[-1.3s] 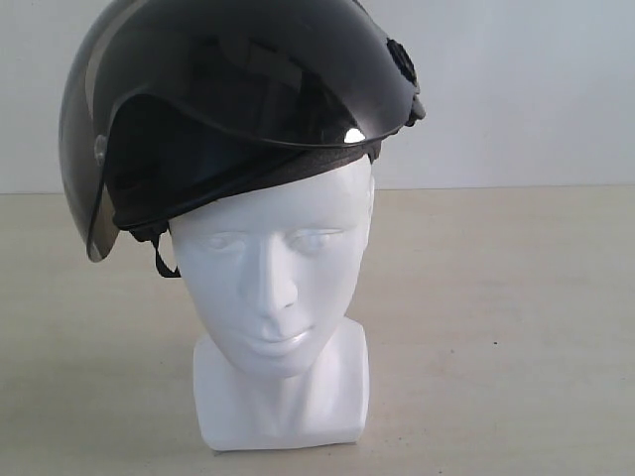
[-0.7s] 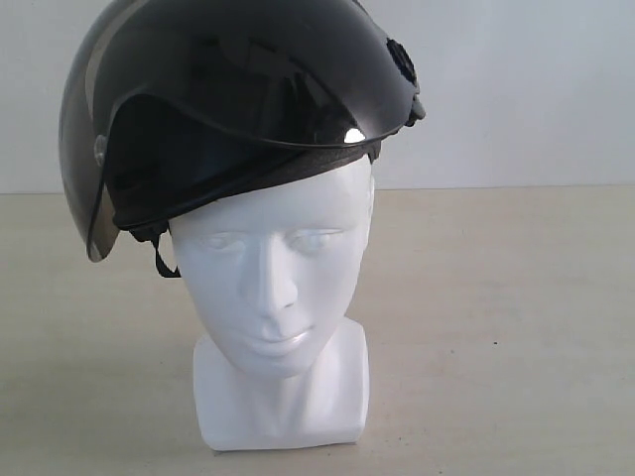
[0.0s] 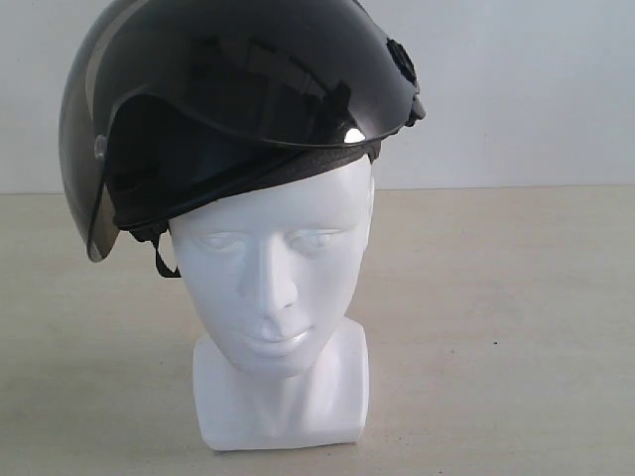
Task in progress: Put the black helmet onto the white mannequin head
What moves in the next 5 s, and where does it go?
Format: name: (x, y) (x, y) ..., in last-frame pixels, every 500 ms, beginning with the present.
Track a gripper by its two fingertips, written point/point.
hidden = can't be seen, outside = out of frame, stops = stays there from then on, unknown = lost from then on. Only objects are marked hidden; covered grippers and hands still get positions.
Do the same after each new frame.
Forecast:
robot's right gripper: outside (540, 49)/(574, 52) (466, 20)/(485, 31) outside outside outside outside outside (509, 39)/(509, 39) outside outside

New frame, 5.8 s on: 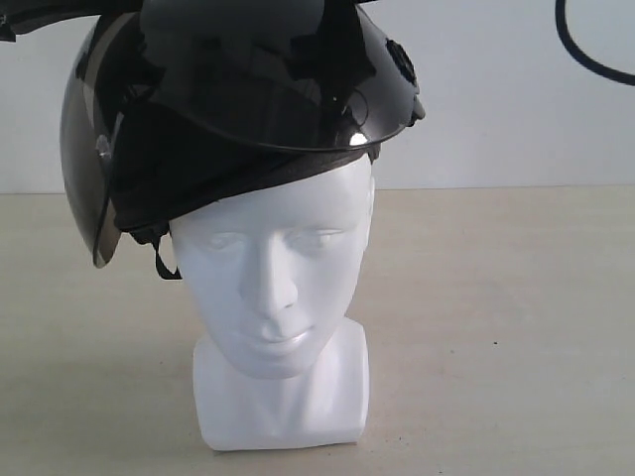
black helmet with tinted visor: (239, 115) (241, 124) (243, 136) (245, 146) (246, 148) (246, 149) (247, 151) (252, 149) stops
robot's left gripper: outside (146, 4)/(147, 0) (144, 33)/(145, 29) (137, 66)/(137, 62) (130, 61)/(131, 58) (111, 24)/(112, 21) (110, 24)/(111, 20) (109, 24)/(110, 20) (110, 30)/(111, 26) (100, 19)/(100, 15) (97, 39)/(97, 34)
robot's right gripper: outside (331, 1)/(332, 1) (329, 20)/(330, 20) (337, 48)/(338, 48) (351, 48)/(351, 48) (389, 52)/(389, 52) (397, 64)/(398, 64) (412, 97)/(413, 97) (432, 55)/(432, 55) outside (332, 47)/(332, 47)

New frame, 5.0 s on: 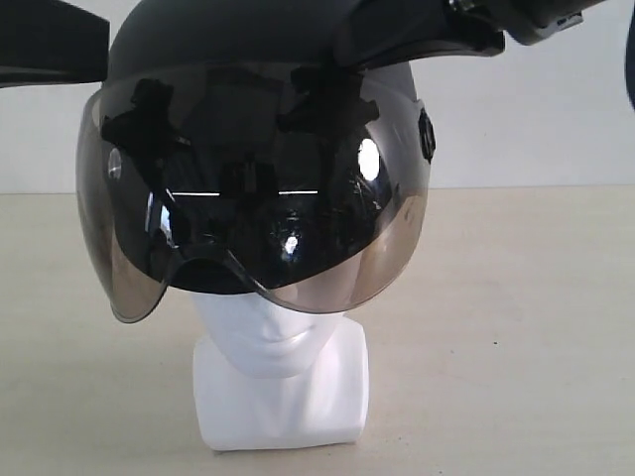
black helmet with tinted visor: (254, 149) (254, 153) (254, 153) (255, 154) (256, 156) (258, 160) (259, 163) stops
robot's left gripper: (97, 39)/(97, 34) (112, 94)/(112, 91) (103, 56)/(104, 53) (108, 67)/(109, 64) (109, 72)/(110, 69) (113, 97)/(115, 95) (117, 137)/(118, 135) (117, 143)/(118, 141) (113, 185)/(114, 184) (82, 149)/(84, 148) outside
robot's right gripper: (332, 47)/(332, 47) (340, 72)/(340, 72) (346, 76)/(347, 76) (347, 77)/(347, 77) (347, 81)/(348, 81) (349, 87)/(350, 87) (357, 134)/(358, 134) (355, 144)/(356, 144) (368, 206)/(368, 206) (382, 149)/(383, 149) (452, 137)/(503, 135)

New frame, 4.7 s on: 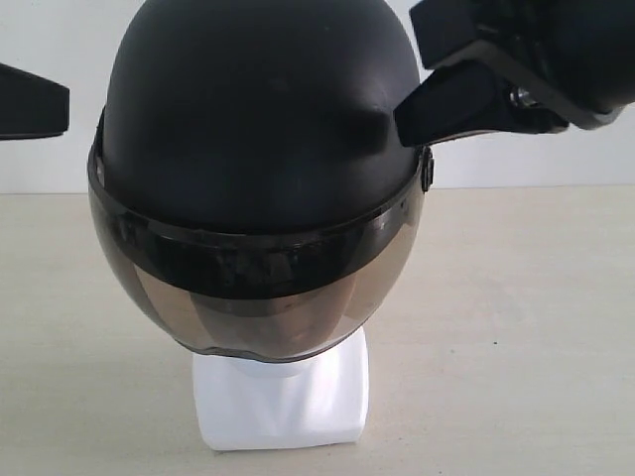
robot's left gripper: (54, 105)/(55, 103) (20, 126)/(24, 124) (96, 158)/(99, 158) (144, 168)/(147, 167) (139, 158)/(142, 157) (135, 154)/(138, 154) (135, 157)/(138, 156) (130, 155)/(133, 155) (123, 144)/(126, 144) (46, 140)/(50, 139) outside
robot's right gripper: (398, 118)/(399, 118) (478, 127)/(514, 126) (426, 150)/(426, 150) (416, 135)/(416, 135) (415, 137)/(415, 137) (414, 129)/(414, 129) (433, 102)/(434, 102) (441, 90)/(442, 90) (463, 91)/(464, 91) (555, 46)/(556, 46) outside

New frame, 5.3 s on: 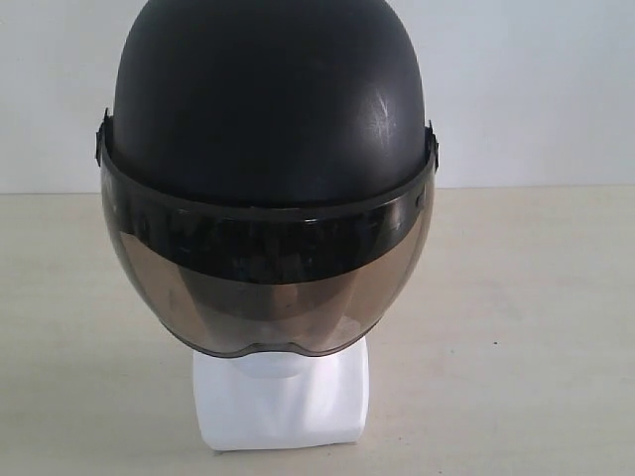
robot's right gripper: outside outside outside outside outside outside outside outside outside outside (633, 294)/(633, 294)

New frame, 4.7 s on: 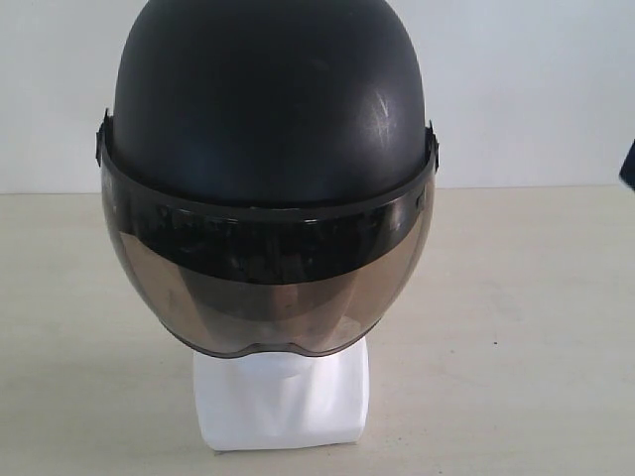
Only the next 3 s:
robot's right gripper: (627, 153)/(628, 152) outside outside outside outside stops

